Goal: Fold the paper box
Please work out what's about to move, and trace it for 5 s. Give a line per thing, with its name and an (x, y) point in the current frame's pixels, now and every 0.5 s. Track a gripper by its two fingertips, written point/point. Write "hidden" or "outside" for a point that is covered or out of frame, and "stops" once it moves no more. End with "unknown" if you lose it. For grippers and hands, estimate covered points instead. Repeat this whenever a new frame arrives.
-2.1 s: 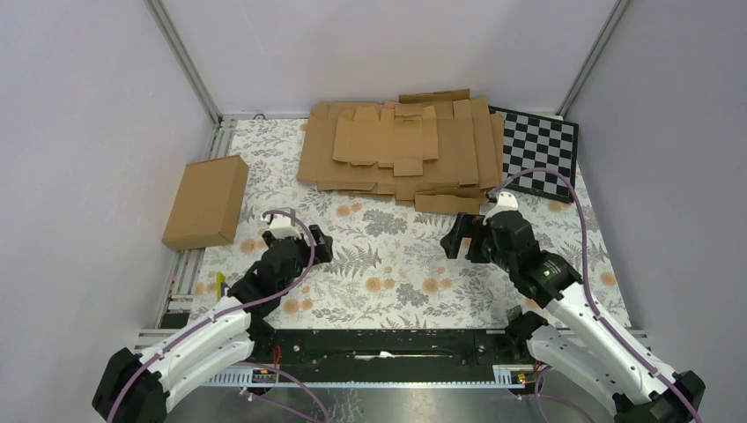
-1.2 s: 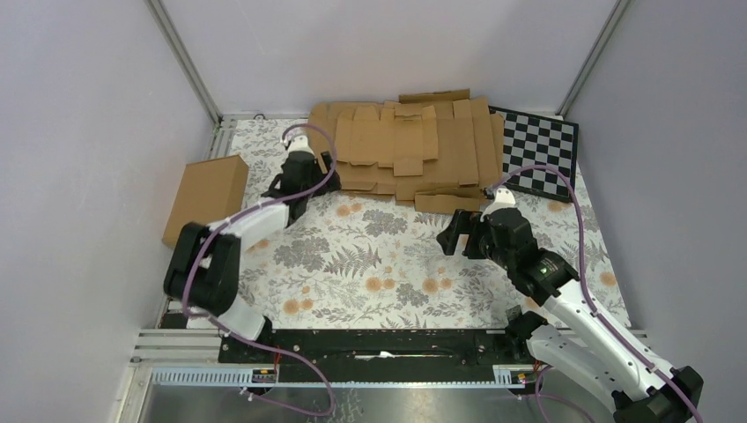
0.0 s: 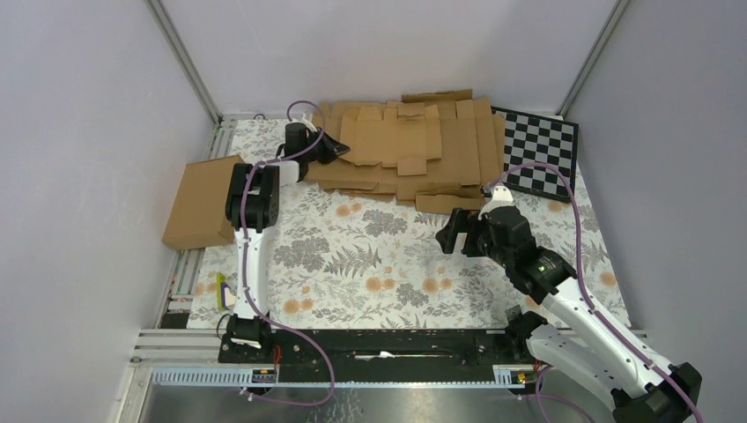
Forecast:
small brown cardboard box blank: (390, 137) (365, 115) (317, 113) (317, 174) (334, 214) (338, 230) (341, 247) (359, 262) (372, 264) (375, 261) (379, 267)
robot's left gripper: (348, 148)/(348, 148) (339, 139)/(339, 138) (296, 127)/(297, 127) (295, 182)/(296, 182) (311, 214)/(311, 214) (314, 229)/(314, 229) (315, 234)/(315, 234) (320, 244)/(320, 244) (327, 245)/(327, 245) (331, 245)/(331, 245) (329, 254)/(344, 248)
robot's right gripper: (437, 235)/(468, 234) (439, 235)/(469, 235) (442, 235)/(471, 236) (429, 253)/(457, 258) (417, 231)/(443, 241) (402, 192)/(425, 202) (418, 231)/(439, 234) (427, 267)/(450, 273) (428, 281)/(451, 290) (415, 282)/(432, 289) (421, 268)/(421, 268)

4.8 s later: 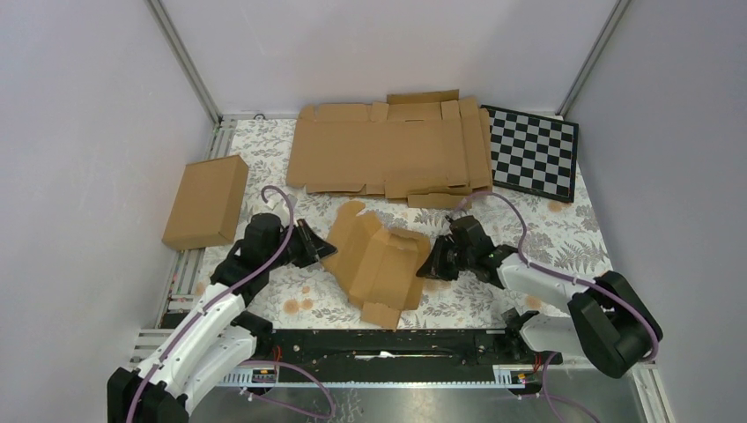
small brown cardboard box blank: (377, 263) (382, 275) (389, 278) (390, 269) (392, 260) (393, 252) (393, 250) (392, 250) (393, 251) (393, 250) (397, 246)
robot's left gripper: (334, 249)/(336, 248) (333, 262)/(349, 256) (347, 262)/(349, 261) (359, 255)/(359, 255) (365, 242)/(366, 242) (370, 242)/(371, 242) (368, 240)/(368, 240) (367, 241)/(367, 241) (372, 243)/(372, 243) (379, 246)/(379, 247) (383, 245)/(383, 245)
robot's right gripper: (418, 274)/(418, 274) (431, 270)/(431, 270) (426, 273)/(438, 273) (418, 273)/(434, 271) (413, 266)/(436, 263) (414, 276)/(441, 267) (410, 286)/(438, 274) (406, 301)/(432, 284) (396, 282)/(425, 267) (408, 260)/(423, 257) (424, 238)/(436, 237)

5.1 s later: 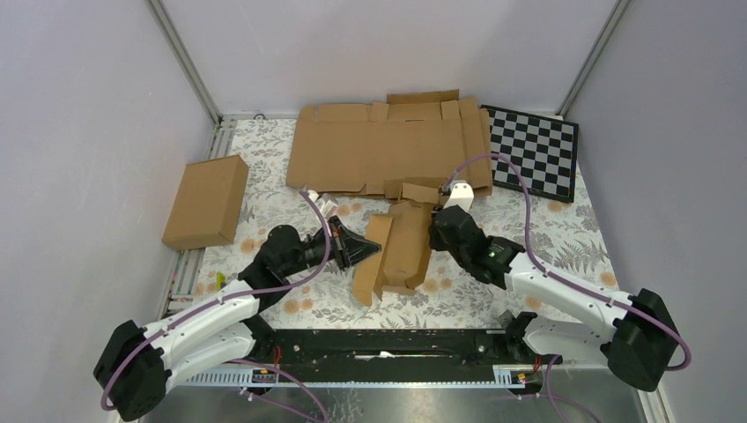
small brown cardboard box blank: (398, 245) (410, 214) (409, 209) (411, 217) (400, 220) (386, 232) stops
robot's left gripper: (381, 245)/(381, 246) (364, 237)/(379, 246) (344, 191)/(374, 205) (363, 170)/(385, 201) (358, 146)/(371, 181) (373, 161)/(378, 191) (369, 166)/(374, 198) (365, 181)/(368, 195) (367, 192)/(367, 192) (373, 199)/(373, 199) (373, 203)/(373, 203)
robot's right gripper: (431, 228)/(435, 227) (449, 206)/(449, 206) (448, 206)/(448, 206) (439, 213)/(439, 213) (438, 221)/(438, 221) (434, 223)/(434, 223) (434, 223)/(434, 223) (434, 223)/(434, 223) (430, 219)/(430, 219) (421, 223)/(437, 217) (421, 247)/(446, 242)

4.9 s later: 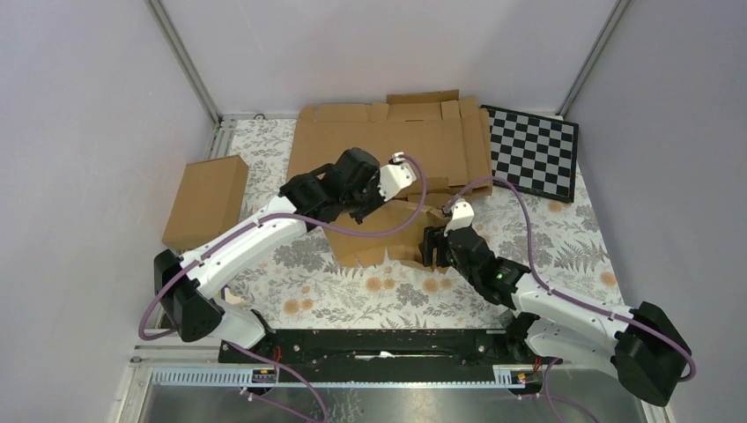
small brown cardboard box blank: (385, 233) (386, 235) (391, 236) (393, 237) (393, 236) (392, 235) (393, 235) (395, 237) (401, 239) (404, 241) (397, 229)
robot's left gripper: (371, 203)/(371, 203) (381, 210)/(381, 210) (383, 212)/(383, 212) (382, 214)/(383, 215) (383, 214)/(383, 214) (383, 213)/(383, 213) (384, 212)/(384, 212) (385, 212)/(385, 212) (395, 214)/(395, 214) (386, 216)/(402, 222) (355, 212)/(383, 226)
robot's right gripper: (420, 244)/(444, 239) (421, 258)/(451, 253) (426, 242)/(457, 241) (438, 235)/(463, 239) (434, 238)/(460, 242) (432, 230)/(458, 234) (430, 240)/(455, 243) (424, 253)/(446, 254) (426, 261)/(442, 263) (424, 261)/(442, 265) (422, 255)/(445, 260)

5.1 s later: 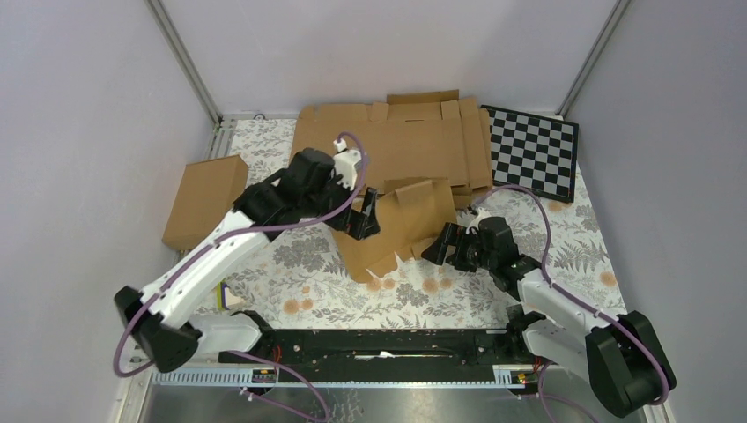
small brown cardboard box blank: (396, 227) (377, 238) (379, 243) (381, 241) (385, 234) (396, 228) (401, 235) (405, 236) (405, 231) (409, 239) (413, 247)
robot's left gripper: (350, 213)/(379, 228) (337, 217)/(367, 225) (318, 256)/(340, 247) (318, 269)/(340, 258) (324, 260)/(349, 251) (329, 247)/(352, 244) (342, 252)/(361, 247) (370, 244)/(370, 244) (368, 232)/(368, 232) (368, 252)/(369, 253) (380, 259)/(380, 260)
robot's right gripper: (422, 254)/(445, 259) (429, 238)/(455, 241) (417, 206)/(440, 206) (411, 215)/(421, 215) (424, 206)/(424, 206) (439, 221)/(439, 221) (446, 223)/(446, 223) (447, 225)/(447, 225) (442, 229)/(443, 229) (437, 244)/(447, 243) (434, 246)/(449, 245)

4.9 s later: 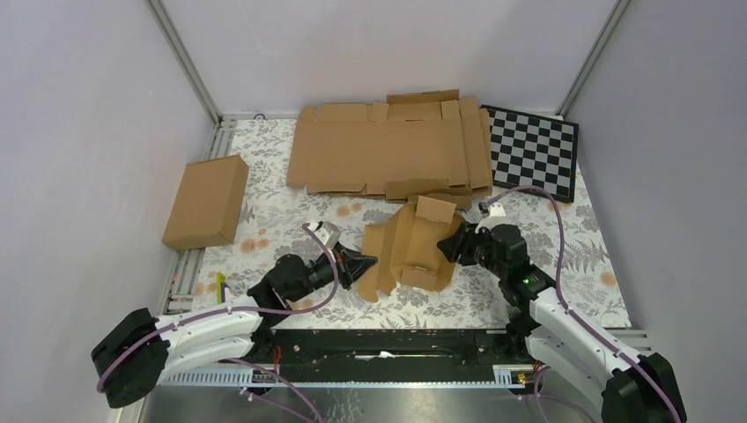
small brown cardboard box blank: (412, 247) (414, 245) (406, 233) (402, 222) (402, 225) (402, 227) (394, 230) (395, 228) stops
robot's left gripper: (376, 257)/(377, 258) (376, 256)/(377, 256) (363, 244)/(364, 244) (363, 236)/(363, 236) stops
robot's right gripper: (438, 243)/(449, 242) (433, 258)/(455, 257) (432, 248)/(451, 249) (424, 242)/(442, 241) (424, 241)/(452, 239) (419, 229)/(444, 228) (410, 252)/(433, 246) (407, 254)/(435, 248) (404, 256)/(430, 247) (419, 245)/(448, 240) (428, 235)/(457, 232)

